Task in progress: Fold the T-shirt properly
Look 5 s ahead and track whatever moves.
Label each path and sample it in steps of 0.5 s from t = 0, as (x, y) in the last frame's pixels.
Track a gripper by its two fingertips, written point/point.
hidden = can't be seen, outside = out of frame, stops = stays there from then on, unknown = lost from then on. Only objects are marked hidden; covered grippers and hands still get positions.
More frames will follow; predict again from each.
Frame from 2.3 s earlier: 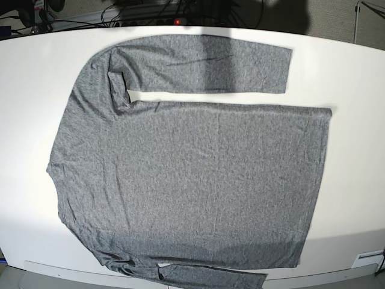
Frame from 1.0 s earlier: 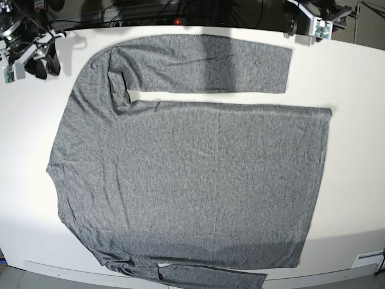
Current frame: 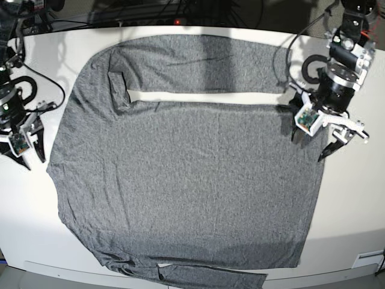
robot's left gripper: (318, 158)/(297, 142) (301, 137)/(291, 118) (304, 115)/(296, 97) (318, 107)/(313, 91) (320, 109)/(317, 92) (318, 112)/(316, 97) (315, 93)/(315, 92) (314, 93)/(314, 92) (308, 93)/(308, 92) stops
robot's right gripper: (48, 159)/(36, 167) (40, 144)/(32, 156) (91, 93)/(89, 106) (90, 93)/(88, 106) (90, 93)/(88, 106) (86, 95)/(84, 108) (92, 93)/(89, 108) (71, 74)/(70, 98) (84, 41)/(86, 63) (91, 41)/(91, 62) (96, 42)/(96, 55)

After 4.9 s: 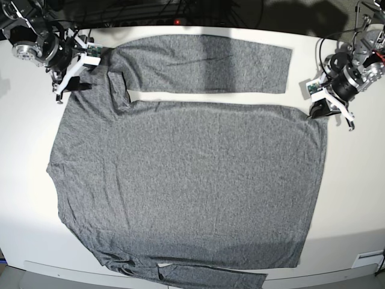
grey long-sleeved T-shirt: (185, 165) (185, 165) (185, 165) (185, 165) (186, 165) (186, 167) (187, 169) (188, 173) (186, 178) (184, 182) (181, 189)
robot's left gripper: (307, 93)/(307, 92) (307, 93)/(307, 92) (307, 93)/(307, 92) (307, 93)/(307, 92) (307, 95)/(307, 94) (305, 98)/(305, 97) (316, 108)/(316, 108) (325, 123)/(325, 122) (319, 138)/(319, 137) (316, 147)/(315, 146) (321, 163)/(321, 162)
robot's right gripper: (93, 43)/(93, 64) (100, 42)/(100, 43) (102, 41)/(102, 42) (114, 41)/(114, 41) (114, 48)/(114, 48) (100, 70)/(99, 71) (116, 111)/(116, 111) (116, 128)/(115, 129) (96, 152)/(95, 153) (93, 170)/(92, 170) (91, 185)/(90, 185)

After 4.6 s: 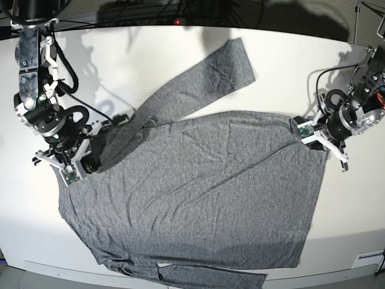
grey long-sleeved T-shirt: (183, 182) (180, 190) (179, 193) (178, 195) (178, 198) stops
robot's left gripper: (312, 146)/(311, 146) (323, 168)/(322, 167) (299, 181)/(299, 181) (308, 192)/(307, 192) (313, 200)/(312, 199) (308, 201)/(307, 201) (300, 204)/(299, 203) (299, 200)/(299, 200) (298, 205)/(298, 205) (298, 205)/(298, 205) (301, 209)/(301, 209)
robot's right gripper: (96, 173)/(96, 174) (88, 189)/(88, 189) (83, 196)/(83, 196) (81, 198)/(80, 198) (79, 210)/(79, 210) (85, 212)/(84, 212) (88, 209)/(87, 209) (87, 221)/(86, 221) (91, 222)/(90, 222) (90, 224)/(75, 226) (90, 224)/(75, 226)

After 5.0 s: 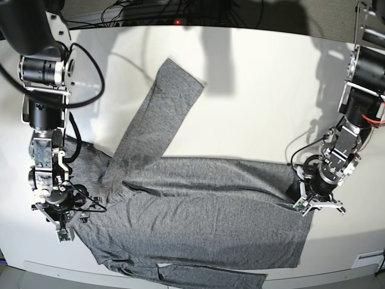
robot's left gripper: (301, 209)/(301, 209) (318, 220)/(307, 212) (320, 206)/(307, 201) (283, 175)/(268, 166) (226, 113)/(211, 101) (185, 88)/(173, 75) (177, 78)/(164, 65) (169, 83)/(156, 69) (177, 81)/(166, 68) (186, 81)/(178, 67) (223, 94)/(214, 82)
robot's right gripper: (90, 224)/(75, 226) (92, 227)/(78, 228) (107, 202)/(94, 205) (88, 184)/(74, 191) (78, 193)/(64, 198) stops

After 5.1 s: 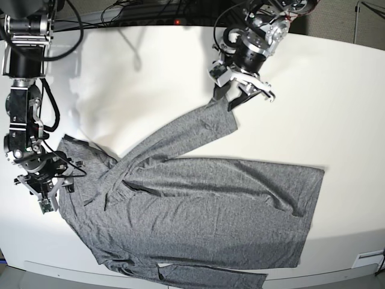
grey long-sleeved T-shirt: (182, 204) (181, 202) (181, 202) (181, 202) (182, 207) (182, 211) stops
robot's left gripper: (222, 95)/(213, 83) (206, 99)/(195, 85) (203, 89)/(192, 75) (193, 83)/(193, 83) (207, 114)/(207, 113) (212, 179)/(212, 179) (245, 211)/(245, 211) (272, 225)/(272, 225) (268, 221)/(268, 220) (265, 225)/(264, 225) (266, 226)/(266, 226)
robot's right gripper: (76, 195)/(62, 199) (76, 195)/(62, 200) (76, 194)/(62, 199) (76, 194)/(62, 199) (76, 195)/(62, 199) (76, 192)/(62, 197) (72, 195)/(57, 198) (72, 195)/(57, 199) (91, 204)/(76, 207) (104, 199)/(89, 201) (104, 198)/(89, 200)

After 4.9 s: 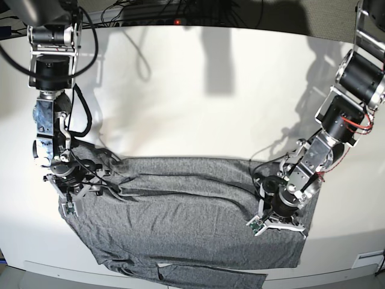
grey long-sleeved T-shirt: (183, 213) (183, 213) (183, 213) (183, 213) (182, 210) (181, 206) (178, 199) stops
robot's left gripper: (268, 225)/(268, 224) (276, 231)/(271, 223) (285, 215)/(278, 208) (277, 188)/(270, 182) (284, 177)/(275, 174) (294, 164)/(286, 163) (296, 139)/(288, 137) (301, 196)/(292, 193) (299, 175)/(291, 173) (301, 152)/(295, 150) (304, 143)/(296, 139)
robot's right gripper: (104, 199)/(89, 201) (104, 198)/(89, 199) (104, 199)/(89, 200) (106, 177)/(92, 178) (106, 161)/(92, 163) (105, 151)/(91, 153) (108, 124)/(94, 128) (108, 124)/(94, 128) (108, 124)/(94, 128) (108, 119)/(94, 123) (109, 116)/(94, 120)

